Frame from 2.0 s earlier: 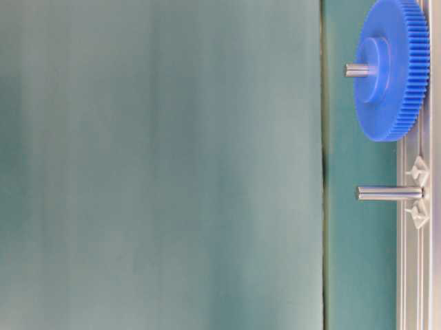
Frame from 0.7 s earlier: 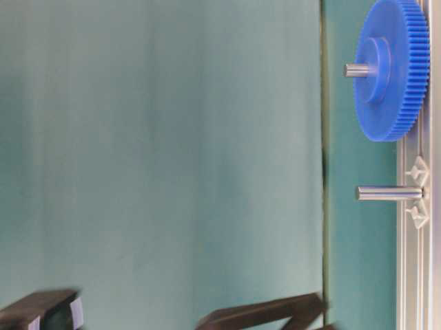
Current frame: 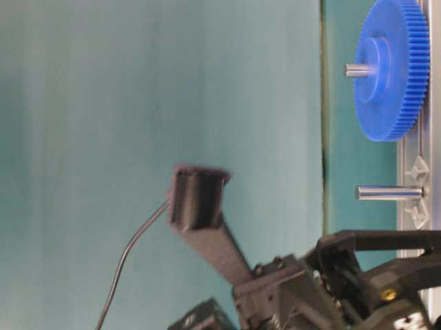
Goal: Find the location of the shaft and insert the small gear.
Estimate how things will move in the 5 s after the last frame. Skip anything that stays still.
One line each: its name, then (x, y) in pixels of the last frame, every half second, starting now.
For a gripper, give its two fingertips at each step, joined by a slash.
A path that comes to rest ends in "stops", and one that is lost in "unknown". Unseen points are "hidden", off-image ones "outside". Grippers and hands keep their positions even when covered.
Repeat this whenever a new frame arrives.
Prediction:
small blue gear: hidden hidden hidden hidden hidden hidden hidden (334, 219) (338, 204) (356, 195) (354, 194)
black robot gripper: outside outside outside outside outside outside outside (320, 215)/(327, 220) (327, 200)/(335, 204) (345, 190)/(354, 193) (333, 186)/(341, 189)

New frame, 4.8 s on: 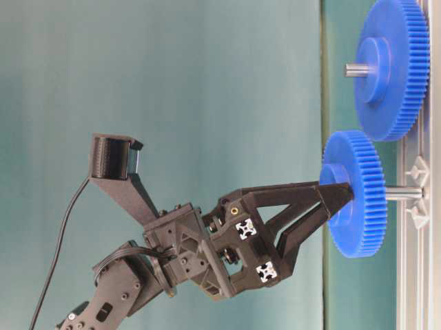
small blue gear: (354, 194) (354, 194) (355, 193) (355, 193) (358, 193) (373, 193) (388, 193) stops
black robot gripper: (344, 188)/(352, 192) (318, 182)/(325, 186) (293, 176)/(298, 179) (267, 170)/(272, 174) (294, 195)/(298, 198) (316, 202)/(318, 204) (275, 213)/(278, 217) (224, 255)/(229, 260) (180, 293)/(188, 299) (177, 317)/(186, 323) (178, 317)/(188, 324)

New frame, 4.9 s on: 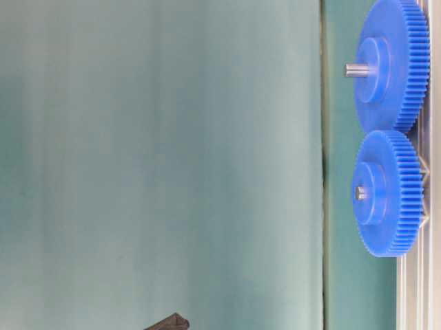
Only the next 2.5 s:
black robot gripper: (177, 317)/(187, 324) (181, 318)/(191, 325) (185, 320)/(195, 326) (188, 321)/(198, 327) (191, 322)/(201, 328) (193, 323)/(203, 329)

